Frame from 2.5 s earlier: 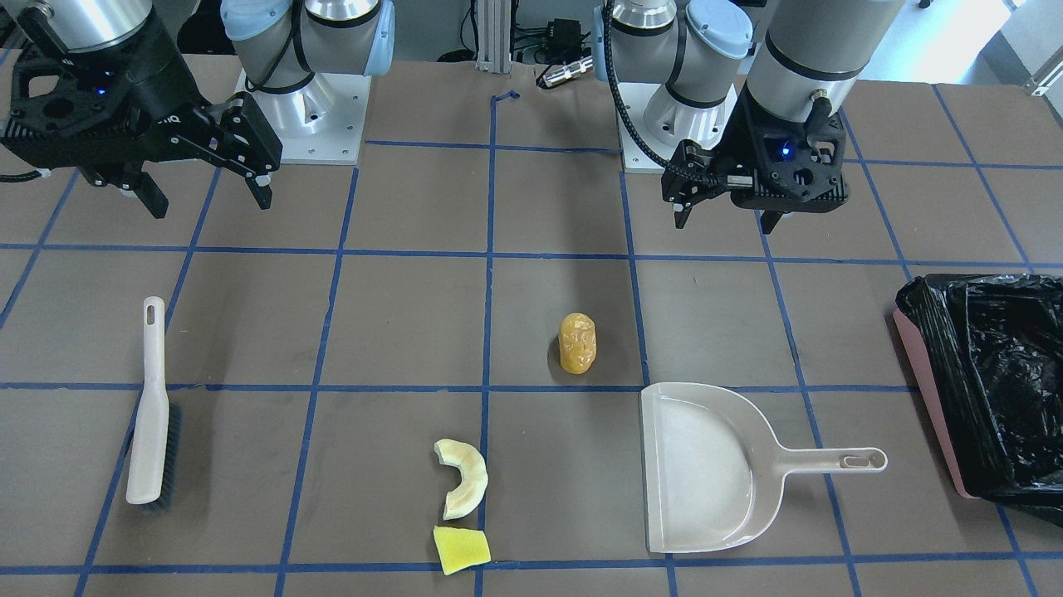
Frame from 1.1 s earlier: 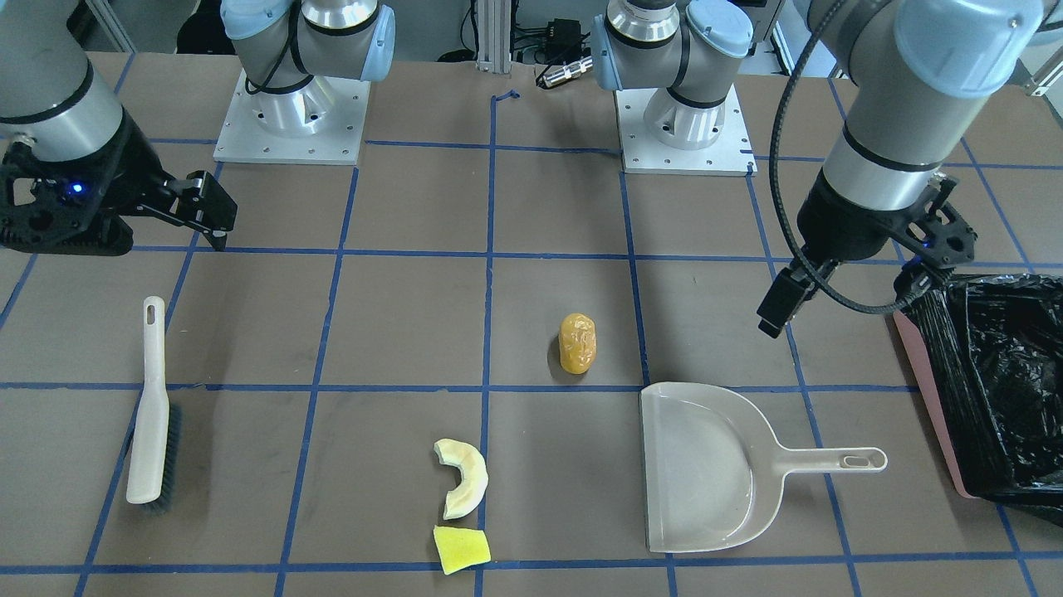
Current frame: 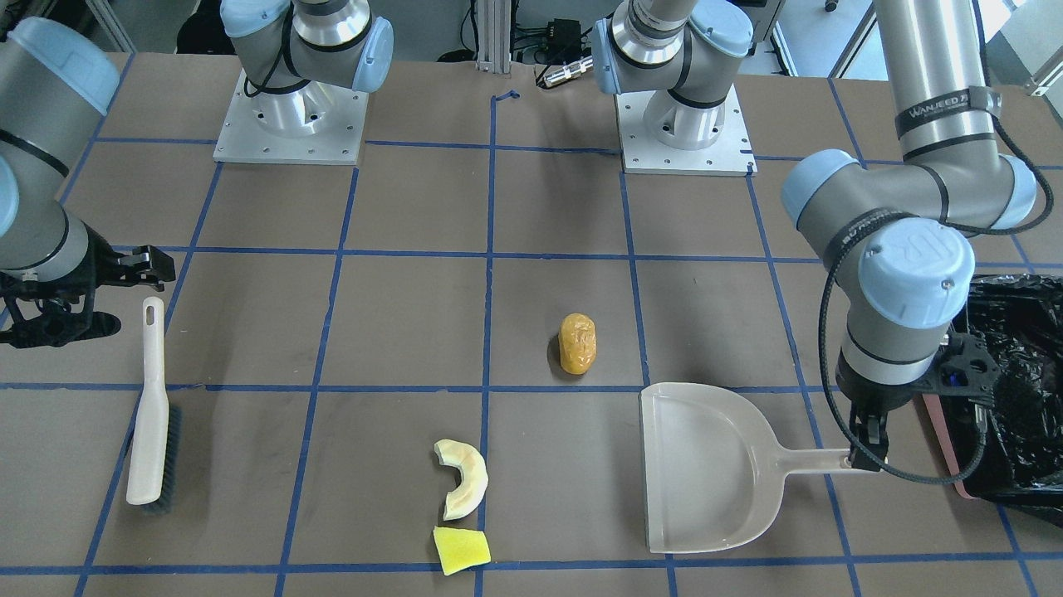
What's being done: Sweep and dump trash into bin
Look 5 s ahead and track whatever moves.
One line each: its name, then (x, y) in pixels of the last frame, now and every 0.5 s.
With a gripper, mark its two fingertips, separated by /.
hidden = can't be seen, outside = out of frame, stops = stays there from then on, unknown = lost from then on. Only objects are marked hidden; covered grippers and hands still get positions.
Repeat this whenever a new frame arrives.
white hand brush: (151, 416) (151, 416) (157, 416) (163, 416) (184, 419) (226, 427) (269, 435) (331, 454) (409, 477) (456, 471) (502, 464)
beige dustpan: (728, 464) (728, 464) (729, 461) (730, 457) (718, 456) (689, 458) (659, 461) (639, 465) (636, 470) stops
pale curved food piece: (463, 476) (463, 476) (463, 476) (463, 476) (463, 476) (463, 476) (463, 476) (463, 476) (468, 472) (484, 458) (500, 445)
yellow sponge piece: (460, 549) (460, 549) (460, 549) (460, 549) (460, 549) (460, 549) (460, 549) (460, 549) (472, 544) (510, 528) (548, 512)
robot's left gripper: (857, 407)/(863, 473) (846, 429)/(857, 494) (839, 433)/(849, 497) (843, 454)/(847, 483) (848, 458)/(851, 482) (795, 443)/(797, 469) (765, 433)/(770, 459) (755, 438)/(760, 463) (750, 444)/(755, 468) (751, 450)/(756, 475) (750, 452)/(756, 478)
robot's right gripper: (157, 297)/(81, 311) (173, 309)/(105, 324) (180, 310)/(123, 323) (170, 316)/(138, 323) (161, 321)/(140, 325) (163, 327)/(140, 329) (260, 322)/(239, 322) (345, 344)/(325, 344) (400, 380)/(381, 382) (433, 395)/(414, 396) (481, 369)/(463, 372)

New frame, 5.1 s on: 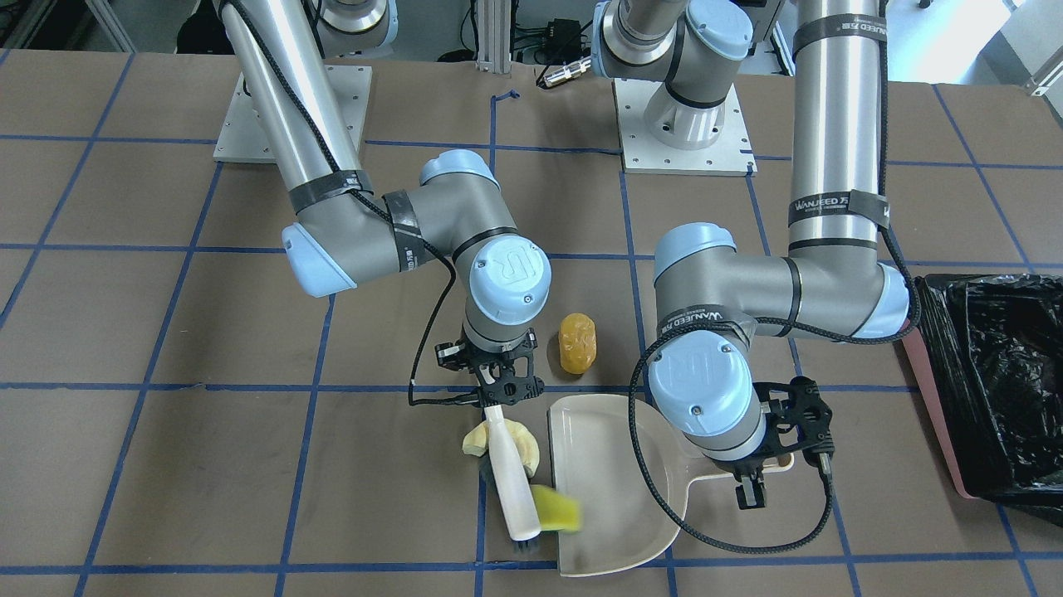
white hand brush: (510, 463) (559, 440) (559, 429) (528, 426) (507, 417) (500, 400) (494, 382) (489, 399) (484, 417) (476, 393) (464, 323)
beige dustpan: (635, 478) (635, 478) (635, 478) (635, 478) (634, 478) (633, 478) (631, 478) (627, 476) (622, 474) (642, 456) (690, 422)
pale curved food piece: (503, 443) (550, 421) (561, 411) (550, 407) (543, 405) (542, 406) (542, 406) (561, 422) (581, 438) (614, 430) (663, 396)
yellow sponge piece: (555, 509) (610, 498) (630, 494) (629, 494) (628, 494) (627, 494) (626, 494) (622, 492) (618, 490) (638, 474) (683, 442)
robot's left gripper: (750, 452)/(756, 478) (749, 452)/(755, 478) (749, 452)/(754, 478) (748, 452)/(754, 478) (748, 453)/(753, 478) (748, 453)/(753, 478) (745, 453)/(751, 478) (743, 453)/(749, 478) (735, 450)/(739, 475) (742, 444)/(745, 469) (814, 423)/(815, 449)
robot's right gripper: (491, 362)/(474, 365) (550, 328)/(533, 332) (556, 310)/(538, 313) (544, 306)/(526, 309) (461, 300)/(442, 301) (467, 258)/(449, 255) (520, 274)/(503, 272) (569, 307)/(551, 307) (537, 314)/(519, 314) (461, 285)/(442, 285) (446, 220)/(428, 218)

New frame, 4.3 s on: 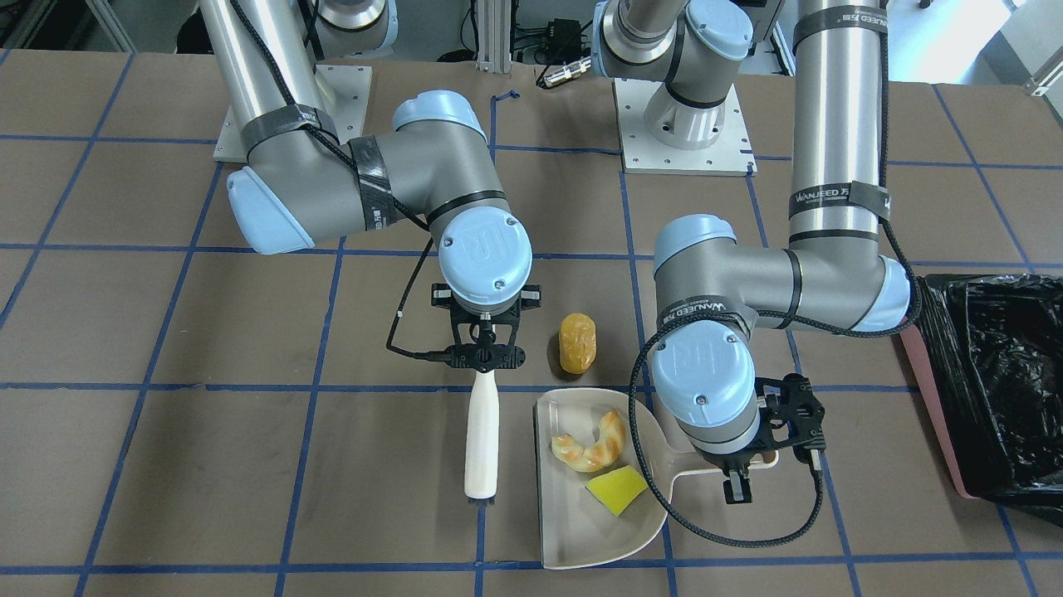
white hand brush: (482, 426) (470, 356) (462, 292) (501, 287) (541, 282) (570, 280) (576, 286) (582, 291) (535, 307) (365, 344) (195, 382)
beige dustpan: (620, 473) (667, 438) (710, 405) (701, 391) (692, 378) (684, 368) (679, 369) (674, 369) (692, 366) (759, 351) (827, 337)
orange-brown oval food piece: (576, 343) (576, 343) (577, 343) (580, 345) (583, 346) (590, 354) (605, 376) (620, 398) (652, 409) (719, 397) (786, 385)
pale curved food piece: (591, 446) (640, 412) (684, 381) (675, 369) (665, 358) (659, 350) (658, 352) (657, 354) (676, 351) (740, 337) (805, 322)
yellow sponge piece: (616, 489) (661, 457) (702, 427) (693, 412) (685, 398) (680, 389) (682, 390) (683, 392) (706, 390) (776, 381) (847, 371)
robot's left gripper: (735, 448)/(740, 473) (773, 439)/(774, 465) (831, 400)/(832, 425) (806, 366)/(809, 387) (794, 353)/(797, 373) (792, 357)/(796, 377) (792, 358)/(796, 378) (789, 359)/(793, 379) (778, 359)/(781, 380) (811, 362)/(813, 385) (952, 357)/(955, 382)
robot's right gripper: (495, 304)/(477, 304) (436, 255)/(418, 253) (484, 184)/(467, 181) (539, 144)/(523, 138) (576, 165)/(561, 160) (627, 207)/(611, 205) (660, 226)/(643, 225) (626, 212)/(609, 212) (558, 187)/(540, 187) (385, 186)/(362, 184) (229, 234)/(205, 232)

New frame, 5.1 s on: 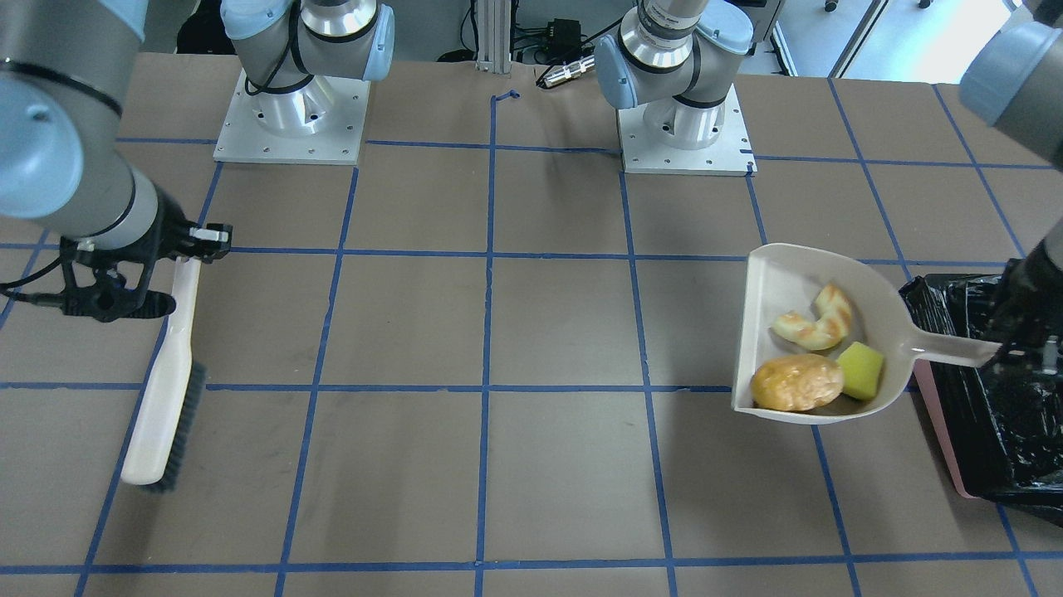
white hand brush: (166, 388) (85, 444) (83, 451) (90, 453) (97, 454) (103, 453) (108, 451) (112, 450) stops
beige dustpan: (839, 335) (984, 294) (1020, 322) (1044, 358) (1057, 385) (1054, 402) (1054, 406) (1055, 405) (1056, 405) hidden hidden
orange-brown oval food piece: (797, 383) (948, 339) hidden hidden hidden (1060, 398) (1036, 381) (1006, 359) (976, 338) stops
pale curved food piece: (816, 320) (963, 282) hidden hidden hidden hidden hidden hidden (1000, 355) stops
yellow sponge piece: (859, 370) (1011, 329) hidden hidden hidden hidden hidden hidden hidden hidden hidden
robot's left gripper: (982, 352)/(985, 377) outside outside outside outside outside outside outside outside outside outside
robot's right gripper: (211, 252)/(187, 250) (123, 326)/(100, 326) (117, 349)/(95, 348) (128, 347)/(107, 346) (137, 345)/(116, 344) (142, 346)/(121, 345) (147, 347)/(126, 346) (159, 351)/(108, 349) (143, 351)/(68, 348) (103, 300)/(16, 295) (105, 231)/(9, 227)

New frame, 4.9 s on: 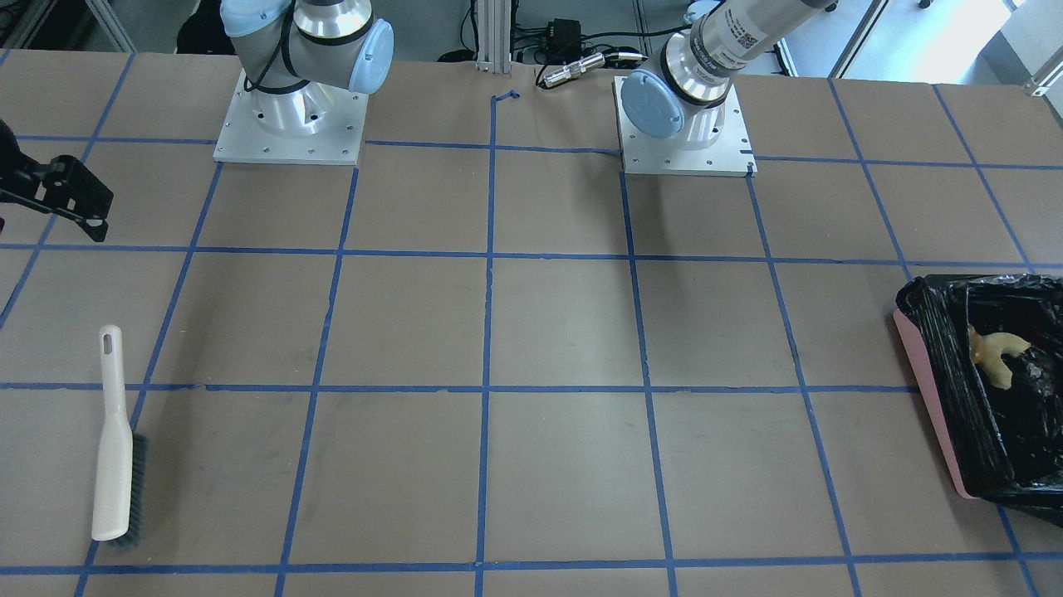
beige dustpan: hidden hidden hidden hidden hidden (972, 408) (867, 422) (762, 436) (692, 448) (700, 454) (701, 457)
robot's left gripper: outside outside outside outside outside outside (969, 415)/(958, 441) (822, 429)/(821, 455) (822, 449)/(826, 474) (817, 454)/(823, 478) (810, 445)/(817, 472)
robot's right gripper: (100, 238)/(4, 233) (215, 215)/(120, 205) (247, 215)/(156, 202) (255, 213)/(166, 201) stops

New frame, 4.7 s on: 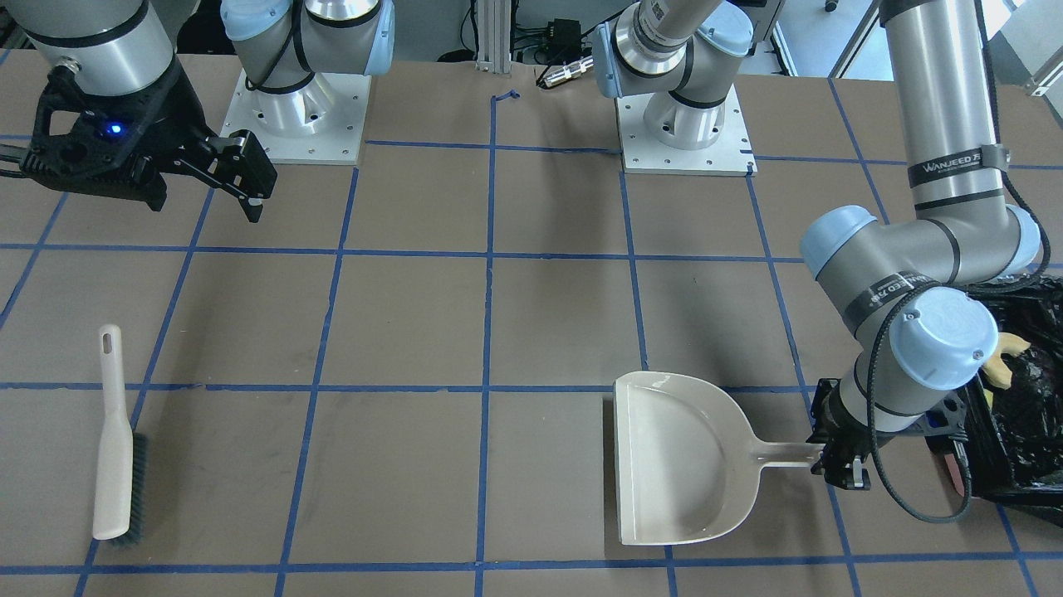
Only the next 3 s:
robot's left gripper: (814, 450)/(819, 473) (808, 443)/(817, 475) (814, 435)/(826, 475) (875, 417)/(856, 474) (913, 362)/(845, 391) (888, 302)/(803, 312) (801, 265)/(716, 269)

